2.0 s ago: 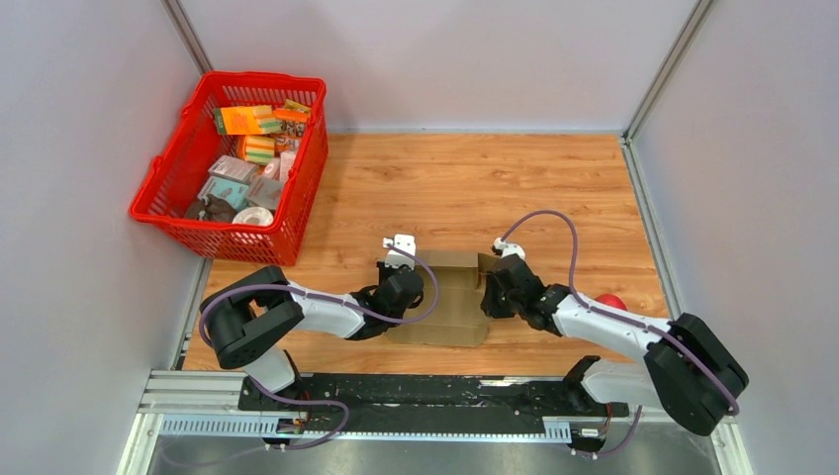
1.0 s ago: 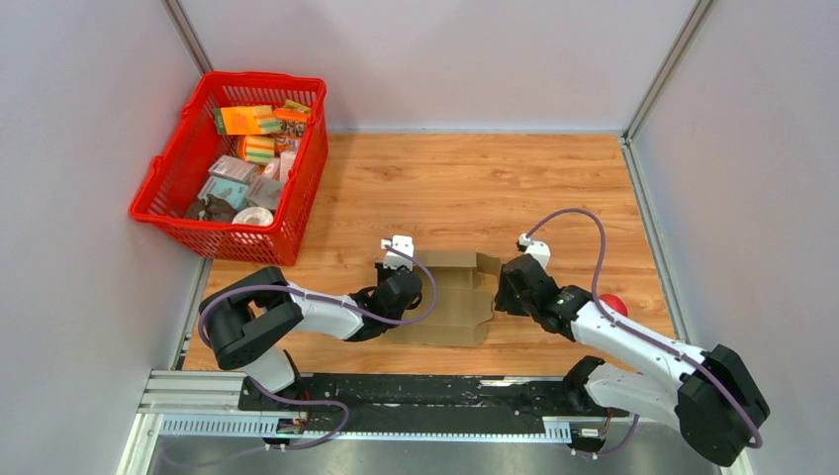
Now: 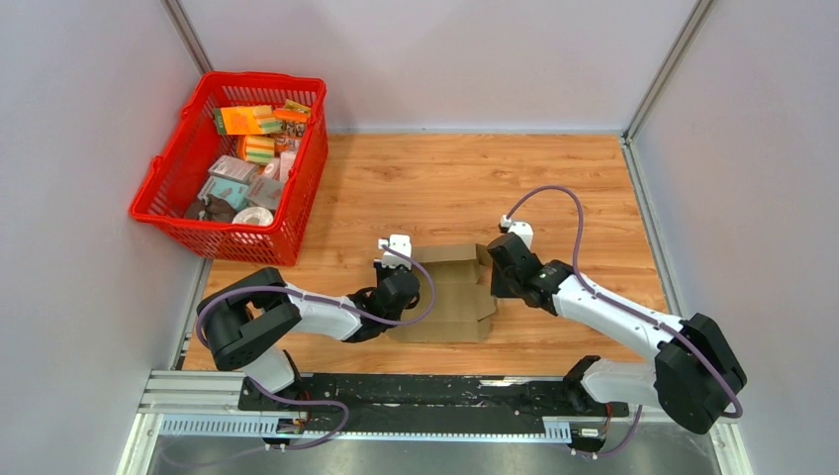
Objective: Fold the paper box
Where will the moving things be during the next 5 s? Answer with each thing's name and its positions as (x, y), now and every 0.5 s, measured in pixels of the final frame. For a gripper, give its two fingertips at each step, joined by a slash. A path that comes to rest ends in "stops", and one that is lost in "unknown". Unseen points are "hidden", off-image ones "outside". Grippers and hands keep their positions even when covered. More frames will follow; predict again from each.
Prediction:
robot's right gripper: (495, 285)/(496, 285) (485, 292)/(486, 292) (462, 305)/(465, 305) (489, 265)/(521, 265) (495, 276)/(524, 273) (469, 284)/(494, 275) (462, 281)/(484, 272) (470, 272)/(475, 270) (466, 261)/(467, 261) (460, 286)/(493, 281) (477, 255)/(499, 262)

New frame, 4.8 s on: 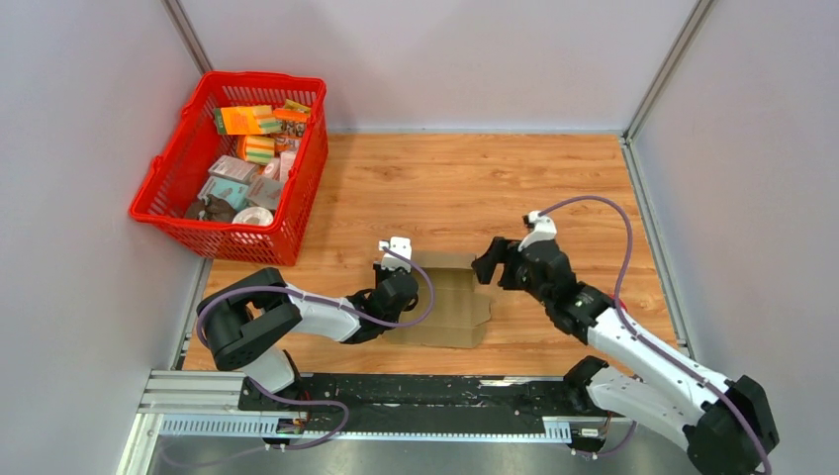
robot's left gripper: (400, 266)/(400, 266) (400, 266)/(400, 266) (400, 266)/(400, 266) (399, 267)/(413, 271) (381, 258)/(398, 259) (393, 261)/(407, 260) (400, 266)/(406, 266) (396, 268)/(405, 267) (395, 279)/(406, 284) (442, 325)/(451, 342) (448, 331)/(454, 349)
robot's right gripper: (474, 264)/(504, 265) (466, 258)/(480, 264) (469, 264)/(472, 266) (481, 268)/(500, 270) (477, 276)/(495, 279) (473, 268)/(487, 271) (475, 268)/(482, 270) (474, 270)/(490, 274) (482, 307)/(508, 314) (477, 338)/(485, 341) (473, 326)/(473, 326)

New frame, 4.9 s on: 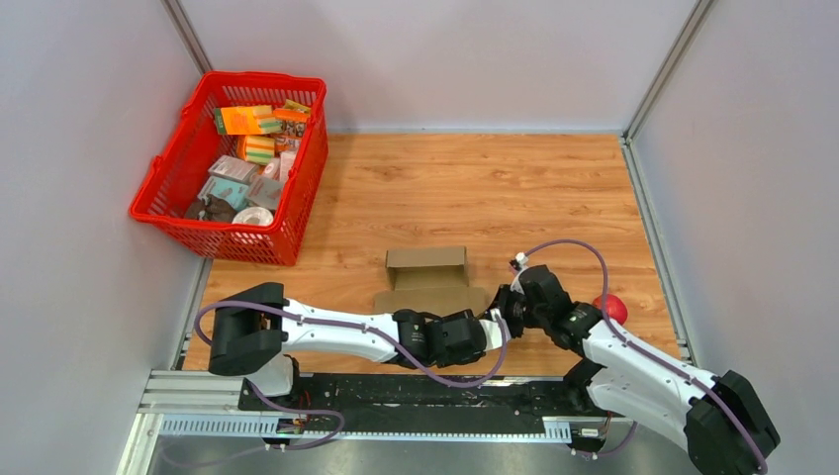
brown cardboard box: (430, 294) (427, 294) (427, 293) (422, 289) (406, 281) (395, 294) (392, 307) (398, 306) (398, 305) (409, 306) (416, 301)
robot's left gripper: (449, 329)/(454, 347) (460, 335)/(464, 352) (452, 323)/(452, 323) (448, 316)/(448, 316) (411, 263)/(411, 263) (388, 257)/(388, 257) (380, 267)/(380, 267) (362, 273)/(381, 255) (336, 283)/(354, 282) (344, 286)/(367, 290) (362, 290)/(375, 293)
robot's right gripper: (473, 327)/(473, 327) (471, 326)/(472, 326) (472, 325)/(472, 325) (483, 287)/(507, 297) (483, 290)/(511, 294) (442, 339)/(467, 311) (439, 316)/(456, 297) (452, 291)/(457, 286) (442, 291)/(446, 287) (450, 285)/(450, 285) (459, 282)/(459, 282)

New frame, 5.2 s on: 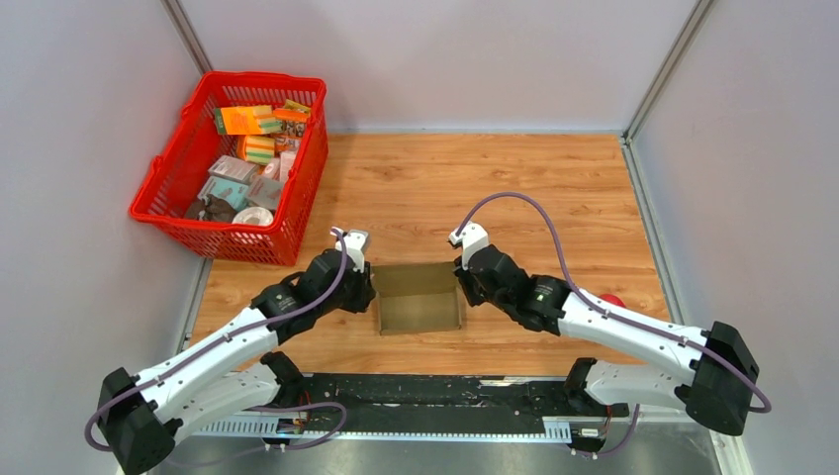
brown cardboard box: (418, 298) (422, 292) (428, 286) (434, 278) (434, 272) (436, 274) (436, 283) (438, 287) (435, 292) (429, 295) (438, 284)
robot's left gripper: (369, 291)/(374, 292) (386, 283)/(386, 283) (393, 282)/(393, 282) (399, 262)/(399, 262) (400, 265)/(400, 265) (402, 264)/(402, 264) (405, 269)/(405, 269) (403, 271)/(403, 271) stops
robot's right gripper: (461, 280)/(462, 280) (463, 275)/(464, 275) (469, 278)/(470, 278) (474, 263)/(475, 263) (472, 263)/(473, 263) (472, 267)/(474, 267) (461, 278)/(485, 273) (456, 281)/(491, 263) (463, 276)/(491, 264) (456, 307)/(479, 291) (459, 320)/(483, 306)

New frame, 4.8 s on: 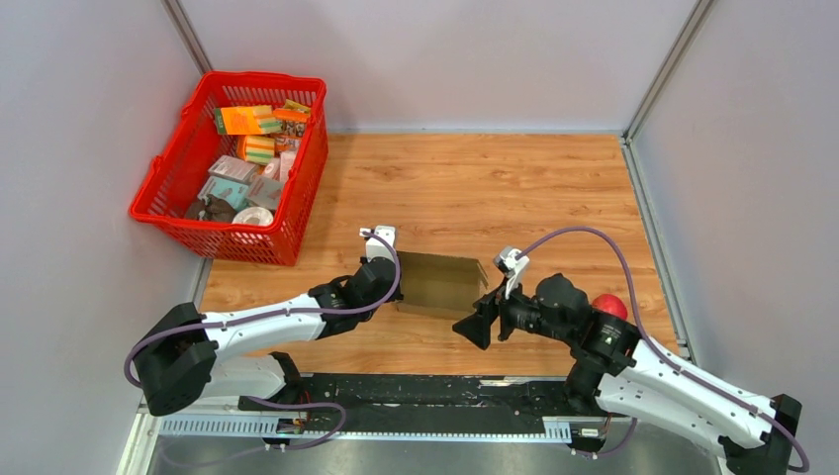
brown cardboard box: (439, 285) (437, 283) (437, 282) (442, 270) (445, 267) (446, 271) (446, 273) (446, 274) (444, 273) stops
robot's left gripper: (399, 273)/(399, 273) (397, 273)/(397, 273) (397, 273)/(397, 273) (404, 260)/(404, 260) (407, 258)/(407, 258) (408, 259)/(408, 259) (407, 262)/(407, 262) (406, 263)/(406, 263) (406, 265)/(406, 265) (391, 280)/(403, 280) (382, 288)/(392, 290)
robot's right gripper: (453, 326)/(473, 306) (474, 291)/(504, 281) (475, 278)/(478, 277) (479, 260)/(479, 260) (478, 262)/(479, 262) (473, 265)/(479, 264) (475, 280)/(509, 279) (451, 247)/(473, 274) (456, 249)/(461, 263) (457, 256)/(458, 260) (459, 266)/(463, 277)

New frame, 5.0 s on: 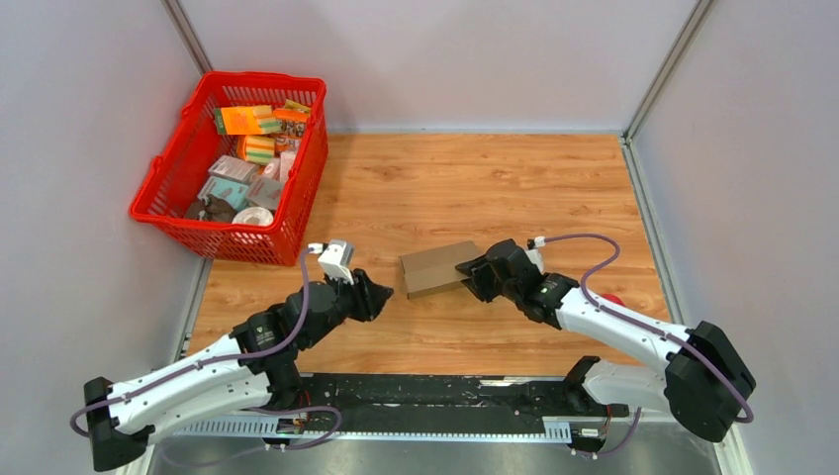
robot's left gripper: (382, 285)/(392, 287) (412, 266)/(420, 266) (422, 277)/(427, 278) (421, 282)/(426, 282) (417, 284)/(422, 285) (390, 275)/(407, 277) (384, 293)/(402, 291) (386, 284)/(403, 275) (388, 280)/(403, 267) (403, 275)/(417, 263) (406, 273)/(416, 264)
robot's right gripper: (459, 266)/(464, 278) (455, 278)/(472, 292) (468, 254)/(486, 262) (452, 256)/(459, 260) (455, 261)/(460, 265) (462, 246)/(476, 247) (469, 260)/(476, 261) (468, 258)/(470, 260) (470, 257)/(472, 259) (471, 257)/(472, 259) (469, 258)/(477, 264)

